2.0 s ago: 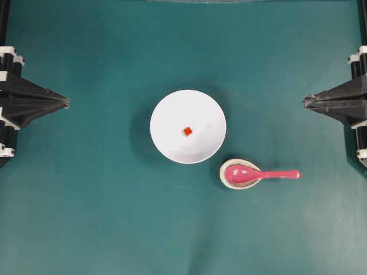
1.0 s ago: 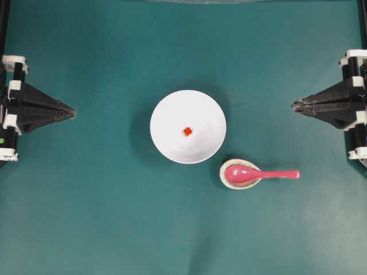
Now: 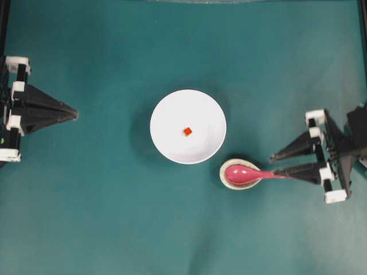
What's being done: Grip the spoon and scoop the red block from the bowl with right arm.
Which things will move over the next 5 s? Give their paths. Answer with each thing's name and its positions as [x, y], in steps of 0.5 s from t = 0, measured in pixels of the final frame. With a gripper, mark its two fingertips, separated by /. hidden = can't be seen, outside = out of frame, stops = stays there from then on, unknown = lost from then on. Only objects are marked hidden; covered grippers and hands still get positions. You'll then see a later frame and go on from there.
robot's right gripper: [270, 177]/[264, 148] [261, 181]/[262, 155] [262, 183]/[263, 156] [264, 183]/[264, 157] [269, 186]/[268, 160] [268, 181]/[268, 155] [268, 181]/[268, 155] [268, 181]/[268, 155] [268, 176]/[268, 157] [270, 179]/[270, 159] [272, 184]/[271, 162]

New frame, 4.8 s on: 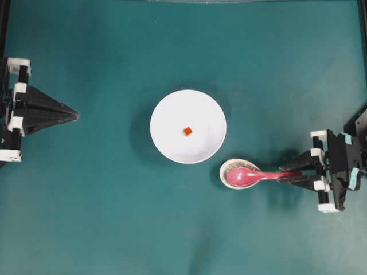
pink soup spoon: [259, 176] [258, 175] [257, 174] [256, 174] [256, 174] [256, 174] [256, 174] [256, 173] [256, 173] [249, 160] [236, 132]
robot's right gripper: [272, 182]/[272, 163] [271, 189]/[270, 157] [272, 184]/[271, 153] [272, 182]/[272, 151] [272, 179]/[272, 154] [270, 180]/[271, 155] [270, 181]/[271, 155] [270, 180]/[271, 156] [270, 178]/[271, 158] [268, 172]/[268, 151] [255, 141]/[256, 118]

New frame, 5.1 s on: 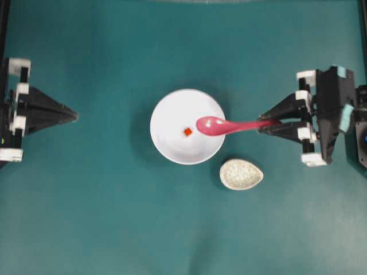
pink soup spoon: [233, 126] [216, 118] [204, 123] [205, 122] [212, 128] [203, 130] [179, 121] [175, 116] [184, 120] [190, 122] [195, 130]
small red block: [188, 131] [188, 131] [188, 131] [188, 131] [187, 131] [180, 129] [161, 122] [156, 116] [165, 121] [169, 123] [177, 130]
robot's right gripper: [254, 133]/[254, 111] [241, 119]/[240, 96] [222, 121]/[224, 101] [218, 124]/[221, 104] [223, 129]/[225, 108] [213, 130]/[214, 109] [184, 121]/[186, 100] [184, 116]/[187, 94] [194, 122]/[196, 101] [201, 125]/[205, 104] [209, 134]/[212, 113]

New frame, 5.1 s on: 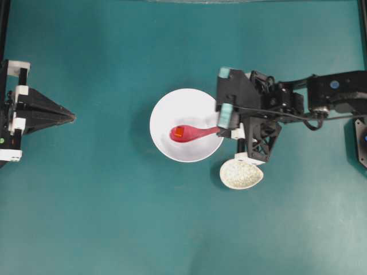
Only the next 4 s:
pink soup spoon: [197, 132] [197, 131] [197, 130] [199, 127] [202, 124] [205, 120] [208, 119] [208, 116] [208, 115]
small red block: [179, 132] [178, 130] [177, 128] [178, 125] [181, 122] [183, 119] [187, 118] [186, 115] [186, 113]
robot's right gripper: [210, 137]/[213, 116] [214, 137]/[216, 117] [212, 136]/[214, 116] [211, 135]/[213, 114] [220, 129]/[222, 107] [224, 128]/[225, 105] [228, 127]/[227, 103] [226, 123]/[227, 99] [226, 122]/[227, 99]

